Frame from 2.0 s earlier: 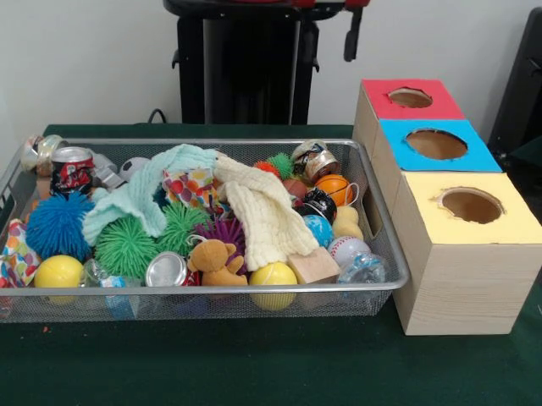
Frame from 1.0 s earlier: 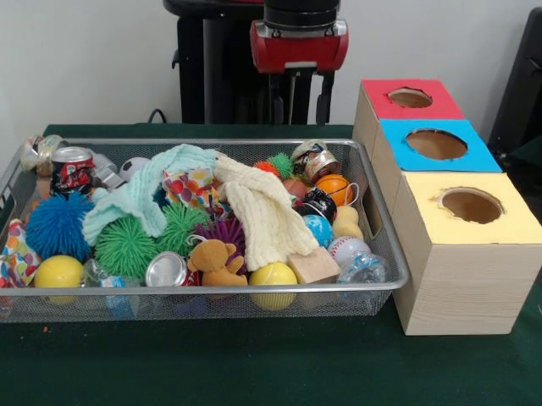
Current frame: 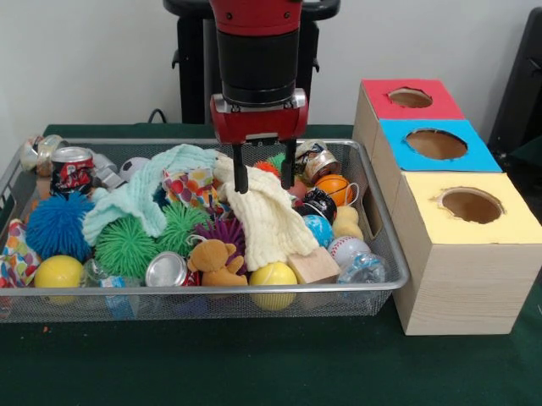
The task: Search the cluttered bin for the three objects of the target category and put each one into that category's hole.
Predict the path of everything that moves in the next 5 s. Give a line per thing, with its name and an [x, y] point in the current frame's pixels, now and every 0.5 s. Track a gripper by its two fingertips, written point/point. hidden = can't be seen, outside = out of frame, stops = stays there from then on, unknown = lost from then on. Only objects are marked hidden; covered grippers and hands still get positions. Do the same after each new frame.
small brown teddy bear: [218, 267] [218, 267] [218, 267] [218, 267] [218, 268] [220, 270] [213, 270] [206, 266] [218, 229] [273, 128] [349, 73]
crushed red soda can: [173, 273] [173, 273] [173, 273] [173, 273] [173, 273] [171, 270] [165, 266] stops
gripper: [277, 190]/[244, 193] [268, 192]/[232, 196] [240, 212]/[201, 216] [233, 244]/[195, 249] [239, 259]/[204, 266] [232, 262]/[198, 269] [214, 265]/[195, 268] [197, 266]/[194, 266] [208, 218]/[204, 219] [277, 112]/[273, 113] [359, 57]/[356, 58]

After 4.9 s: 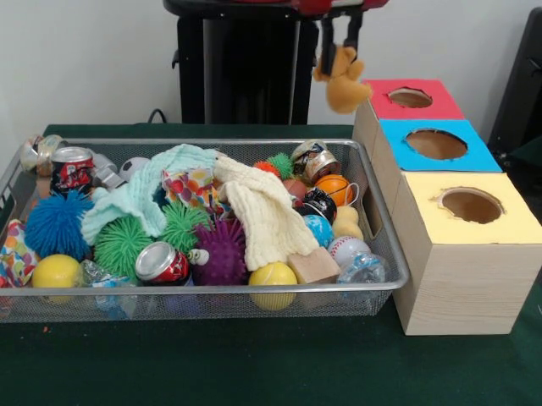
small brown teddy bear: [343, 80] [364, 57] [359, 46] [377, 38] [402, 34] [394, 57] [382, 77] [382, 77] [389, 61] [399, 46] [418, 56]
gripper: [339, 72]/[336, 73] [366, 47]/[363, 47] [355, 43]/[352, 43] [370, 34]/[368, 35] [405, 28]/[403, 28] [394, 53]/[391, 53] [379, 76]/[377, 76] [379, 76]/[377, 76] [387, 55]/[385, 55] [396, 38]/[394, 38] [420, 55]/[418, 55]

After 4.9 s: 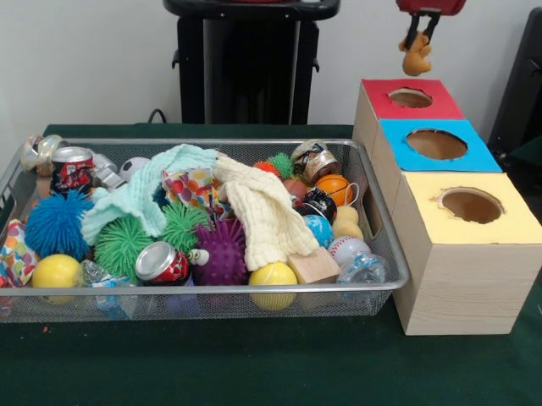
small brown teddy bear: [416, 54] [428, 64] [424, 65] [429, 52] [447, 33] [426, 54] [406, 74] [400, 93] [405, 97] [409, 78] [401, 66]
gripper: [419, 54]/[416, 54] [424, 64]/[421, 63] [420, 66]/[418, 65] [430, 43]/[428, 43] [447, 28]/[444, 27] [429, 45]/[426, 45] [401, 71]/[398, 71] [397, 96]/[394, 96] [404, 93]/[401, 93] [409, 67]/[406, 67] [397, 60]/[394, 60]

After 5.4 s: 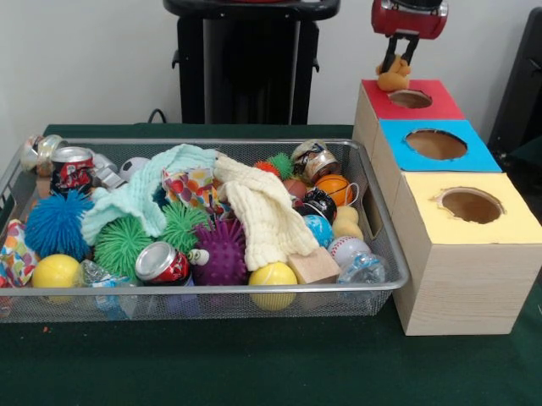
small brown teddy bear: [394, 74] [395, 76] [401, 76] [403, 76] [404, 76] [407, 74] [418, 78] [427, 81] [418, 87] [411, 90] [412, 90]
gripper: [392, 73]/[389, 73] [393, 78]/[390, 78] [401, 78]/[398, 78] [406, 77]/[403, 77] [407, 77]/[404, 77] [410, 72]/[407, 72] [416, 73]/[413, 73] [426, 77]/[424, 77] [447, 77]/[420, 74] [448, 71]/[422, 69] [446, 72]/[419, 69]

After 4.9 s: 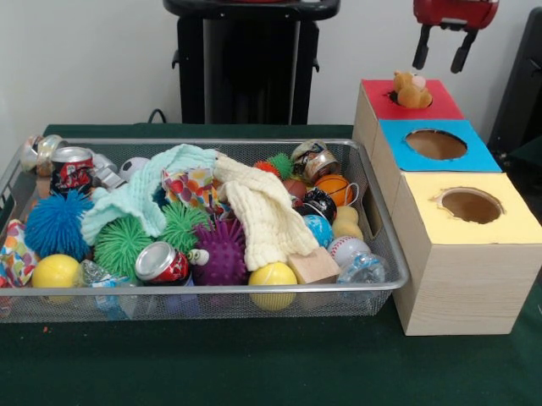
gripper: [446, 72]/[419, 69] [434, 73]/[407, 70] [413, 73]/[413, 73] [409, 63]/[409, 63] [399, 62]/[399, 62] [393, 82]/[393, 82] [392, 88]/[392, 88] stops

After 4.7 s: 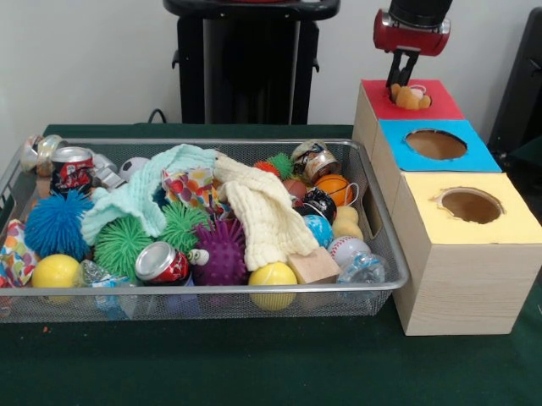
gripper: [392, 89]/[392, 89] [392, 90]/[392, 90] [392, 90]/[392, 90] [397, 80]/[397, 80] [409, 51]/[409, 51] [404, 57]/[404, 57] [399, 66]/[399, 66] [401, 71]/[401, 71] [403, 91]/[403, 91] [398, 110]/[398, 110] [388, 128]/[388, 128]

